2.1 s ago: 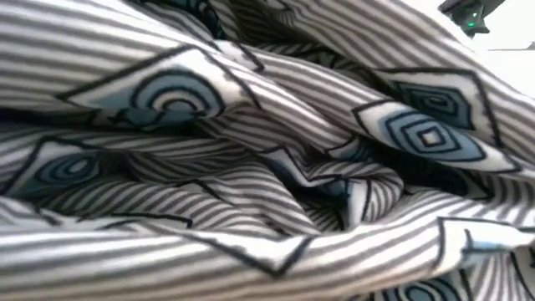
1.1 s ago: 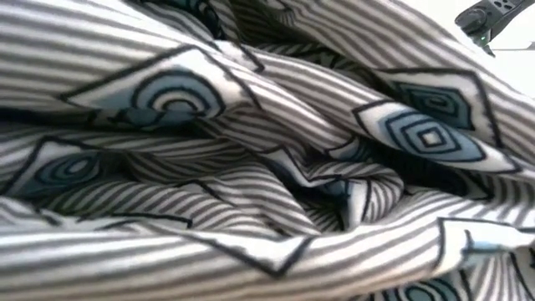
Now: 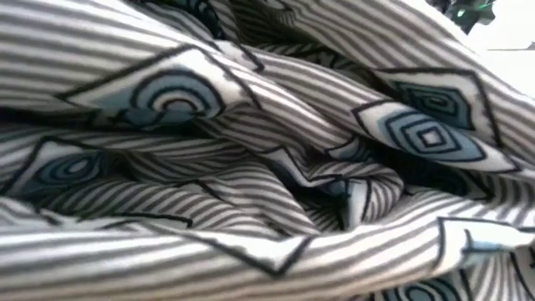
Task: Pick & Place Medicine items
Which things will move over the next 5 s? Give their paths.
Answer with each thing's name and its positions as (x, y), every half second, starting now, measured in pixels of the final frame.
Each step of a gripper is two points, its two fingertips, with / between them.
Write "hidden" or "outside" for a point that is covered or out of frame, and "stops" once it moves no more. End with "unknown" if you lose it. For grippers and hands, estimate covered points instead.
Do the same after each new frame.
purple and white medicine container: hidden hidden hidden hidden hidden hidden hidden hidden hidden (487, 55) (464, 33)
gripper: outside outside outside outside outside outside outside outside outside (476, 48)/(499, 67) (453, 28)/(471, 42)

